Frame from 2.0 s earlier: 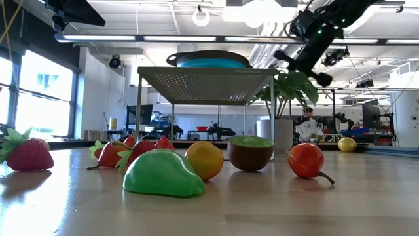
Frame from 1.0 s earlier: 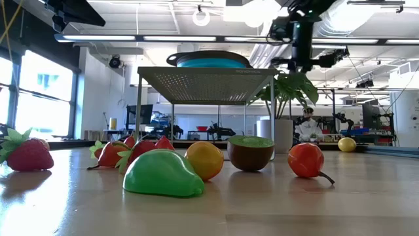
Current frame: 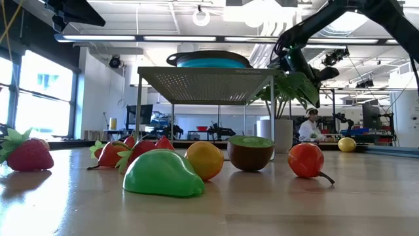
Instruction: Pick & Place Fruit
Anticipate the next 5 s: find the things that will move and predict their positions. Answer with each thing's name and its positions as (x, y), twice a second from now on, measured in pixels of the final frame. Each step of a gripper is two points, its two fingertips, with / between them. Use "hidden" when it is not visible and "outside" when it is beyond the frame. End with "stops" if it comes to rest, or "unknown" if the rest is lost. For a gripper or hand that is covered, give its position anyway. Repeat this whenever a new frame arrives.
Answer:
yellow lemon: (347, 145) (347, 145) (347, 145) (347, 145) (347, 145) (350, 145) (364, 145) (387, 147) (416, 148) (406, 148) (391, 147)
robot's right gripper: (322, 106)/(322, 106) (319, 109)/(319, 109) (336, 124)/(336, 124) (340, 133)/(340, 133) (342, 133)/(342, 133) (346, 140)/(346, 140) (344, 139)/(344, 139) (344, 135)/(344, 135) (344, 124)/(344, 124) (345, 106)/(345, 106) (339, 102)/(339, 102)

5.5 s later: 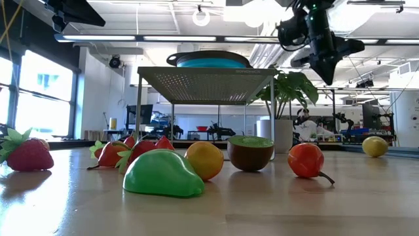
yellow lemon: (375, 147) (360, 147) (344, 146) (330, 146) (326, 146) (330, 146) (336, 146) (343, 146) (351, 146) (359, 146) (368, 146)
robot's right gripper: (333, 84)/(333, 84) (338, 72)/(338, 72) (345, 66)/(345, 66) (334, 61)/(334, 61) (317, 60)/(317, 60) (320, 57)/(320, 57) (317, 45)/(317, 45) (328, 46)/(328, 46) (342, 87)/(342, 87) (368, 120)/(369, 120) (348, 126)/(368, 121)

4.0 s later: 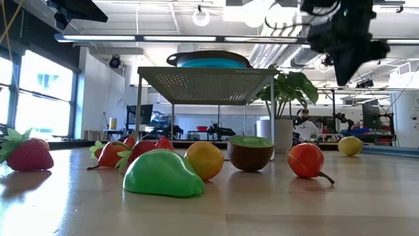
yellow lemon: (351, 146) (359, 146) (368, 146) (377, 146) (385, 147) (380, 147) (382, 147) (384, 147) (387, 147) stops
robot's right gripper: (342, 87)/(342, 87) (368, 120)/(369, 120) (348, 126)/(368, 121) (351, 132)/(370, 125) (364, 116)/(386, 113) (381, 117)/(388, 115) (380, 121)/(380, 121) (387, 127)/(387, 127) (398, 119)/(398, 119) (397, 118)/(400, 117) (379, 131)/(395, 126)

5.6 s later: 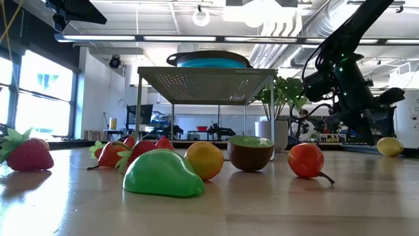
yellow lemon: (390, 147) (395, 147) (402, 147) (404, 147) (403, 147) (400, 147) (393, 147) (392, 147) (391, 147) (392, 147) (394, 145)
robot's right gripper: (376, 144)/(391, 138) (388, 150)/(404, 143) (392, 156)/(409, 149) (396, 156)/(417, 149) (391, 157)/(412, 151) (391, 157)/(412, 150) (383, 158)/(404, 153) (377, 159)/(398, 155) (378, 158)/(396, 155) (382, 158)/(399, 154) (387, 157)/(404, 154)

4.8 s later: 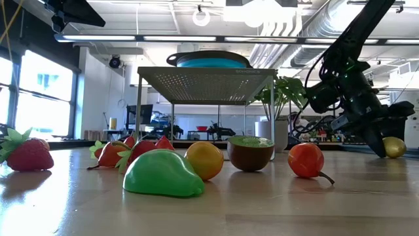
yellow lemon: (393, 147) (396, 141) (398, 134) (400, 127) (386, 124) (371, 122) (351, 92) (305, 43) (283, 21) (270, 13) (259, 10)
robot's left gripper: (106, 17)/(106, 17) (106, 17)/(106, 16) (106, 16)/(106, 16) (106, 16)/(106, 16) (106, 17)/(106, 16) (106, 17)/(106, 16) (106, 16)/(106, 16) (107, 14)/(107, 13) (113, 2)/(113, 2) (114, 3)/(114, 2) (111, 10)/outside
robot's right gripper: (387, 157)/(403, 154) (389, 156)/(404, 153) (398, 145)/(411, 144) (395, 135)/(409, 135) (376, 138)/(391, 138) (364, 134)/(379, 136) (337, 93)/(350, 105) (293, 38)/(297, 56) (274, 7)/(273, 26) (264, 2)/(264, 20) (253, 1)/(252, 18)

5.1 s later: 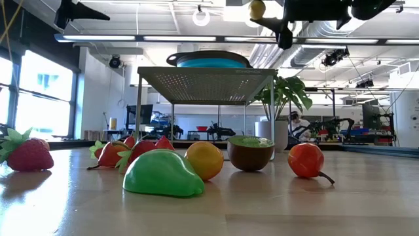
yellow lemon: (257, 9) (237, 1) (217, 9) (205, 16) (199, 20) (207, 39) (213, 49) hidden hidden hidden hidden
robot's left gripper: (111, 10)/outside (115, 1)/outside (113, 2)/outside outside outside outside outside outside outside (107, 22)/(114, 8) (100, 62)/(111, 54)
robot's right gripper: outside/(250, 17) outside/(232, 5) outside/(214, 14) (200, 6)/(204, 20) (193, 10)/(198, 23) (196, 30)/(203, 41) (206, 47)/(214, 53) (207, 42)/(217, 51) outside/(235, 5) (265, 13)/(267, 18) (277, 28)/(278, 30)

